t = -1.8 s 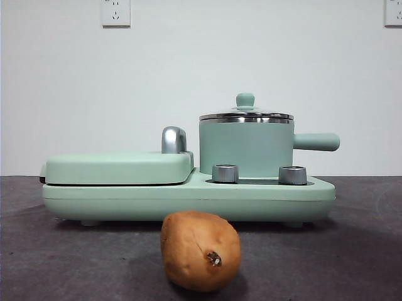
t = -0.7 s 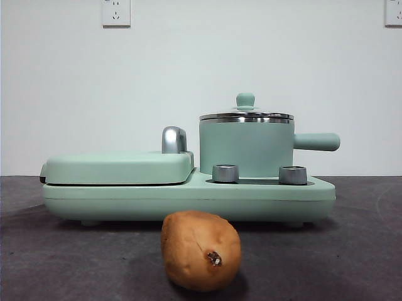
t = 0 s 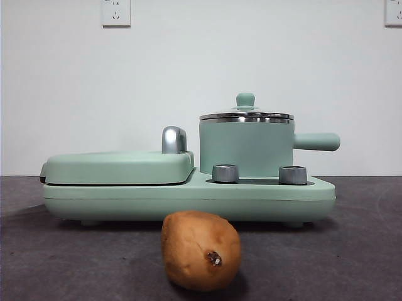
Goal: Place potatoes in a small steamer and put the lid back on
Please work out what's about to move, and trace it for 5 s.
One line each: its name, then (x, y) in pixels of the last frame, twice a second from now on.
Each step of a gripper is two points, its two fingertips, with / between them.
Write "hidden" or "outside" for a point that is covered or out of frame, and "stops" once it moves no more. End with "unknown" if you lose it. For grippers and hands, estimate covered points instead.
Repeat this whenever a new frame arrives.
glass lid with green knob: (246, 111) (246, 111) (246, 111) (246, 111) (246, 111) (246, 111) (246, 111) (247, 111) (245, 90) (208, 48) (158, 41)
left gripper: outside outside outside (187, 41)/(230, 11) (218, 73)/(261, 58) (230, 99)/(273, 89) (234, 107)/(262, 103) (238, 106)/(258, 104) (235, 81)/(255, 78) (198, 38)/(218, 35) (149, 28)/(169, 29)
right gripper: outside outside outside outside outside outside outside outside outside (333, 0)/(388, 14) (223, 82)/(303, 117)

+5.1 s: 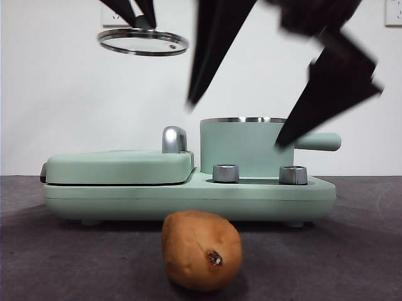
glass lid with green knob: (143, 40) (131, 41) (130, 41) (127, 42) (123, 43) (112, 45) (110, 45) (109, 45) (109, 45) (112, 45) (124, 44)
orange-brown potato: (200, 251) (200, 251) (192, 253) (191, 235) (196, 149) (224, 78) (247, 92) (244, 121) hidden hidden hidden
left gripper: (135, 26)/(155, 28) (123, 29)/(143, 31) (122, 30)/(142, 31) (120, 31)/(139, 32) (115, 32)/(135, 33) (104, 33)/(124, 35) (103, 34)/(123, 35) (102, 34)/(122, 36) (102, 34)/(122, 36) (104, 34)/(124, 35) (116, 31)/(136, 33)
right gripper: (190, 107)/(278, 148) (137, 239)/(246, 247) (147, 249)/(226, 242) (153, 234)/(221, 223) (166, 147)/(224, 139) (204, 74)/(243, 77) (230, 89)/(263, 91) (227, 121)/(259, 122) (226, 129)/(258, 131) (232, 105)/(277, 110) (271, 39)/(318, 51)

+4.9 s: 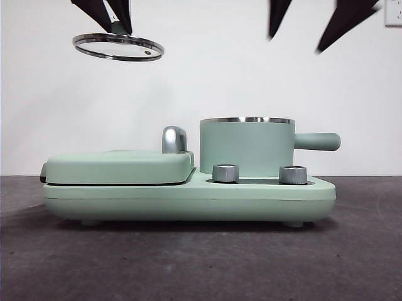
glass lid with green knob: (118, 45) (145, 40) (191, 32) (229, 59) (245, 86) (245, 100) (246, 110) stops
left gripper: (111, 33)/(131, 34) (137, 26)/(156, 28) (180, 16)/(202, 17) (218, 47)/(240, 46) (235, 77)/(256, 75) (236, 91)/(256, 90) (236, 104)/(256, 103) (236, 104)/(257, 103) (237, 104)/(258, 103) (238, 105)/(262, 103) (234, 106)/(268, 100)

